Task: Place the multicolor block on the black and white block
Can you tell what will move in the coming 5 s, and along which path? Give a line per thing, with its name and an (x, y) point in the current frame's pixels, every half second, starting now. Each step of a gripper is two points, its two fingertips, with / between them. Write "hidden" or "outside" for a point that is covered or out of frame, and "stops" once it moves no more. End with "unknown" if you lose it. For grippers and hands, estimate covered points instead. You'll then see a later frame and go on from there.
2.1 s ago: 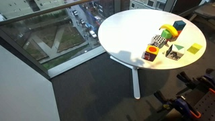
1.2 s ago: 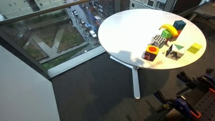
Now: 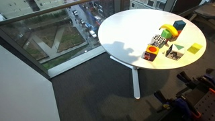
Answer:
gripper: outside outside outside (174, 1)/(159, 5) (174, 1)/(159, 6) (171, 7)/(157, 11) (167, 16)/(156, 21) (167, 26)/(156, 31) (161, 34)/(151, 39) (159, 42)/(151, 48) (159, 43)/(152, 50)

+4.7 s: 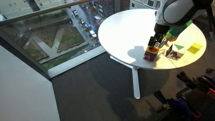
multicolor block: (150, 53) (150, 53) (150, 53) (150, 53) (150, 53) (150, 52) (151, 52) (152, 49) (154, 46) (157, 41) (159, 36)
gripper: (159, 43)/(151, 49) (159, 44)/(152, 51) (159, 44)/(152, 51) (159, 44)/(152, 51) (157, 46)/(150, 53) (155, 48)/(148, 54) (153, 48)/(149, 52) (155, 46)/(151, 50) (157, 43)/(153, 46) (160, 37)/(155, 40) (163, 33)/(158, 35)

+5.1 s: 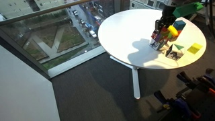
gripper: (164, 32)/(158, 34) (166, 30)/(160, 32) (166, 30)/(160, 32) (165, 31)/(160, 33) (165, 31)/(159, 34) (168, 30)/(157, 34) (168, 30)/(157, 34) (168, 28)/(157, 32) (167, 25)/(157, 29) (166, 24)/(155, 28) (169, 29)/(156, 33)

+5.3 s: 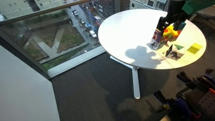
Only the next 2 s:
gripper: (175, 30)/(161, 36) (184, 24)/(169, 29) (191, 15)/(175, 20) (200, 13)/(184, 18) (210, 13)/(194, 20)

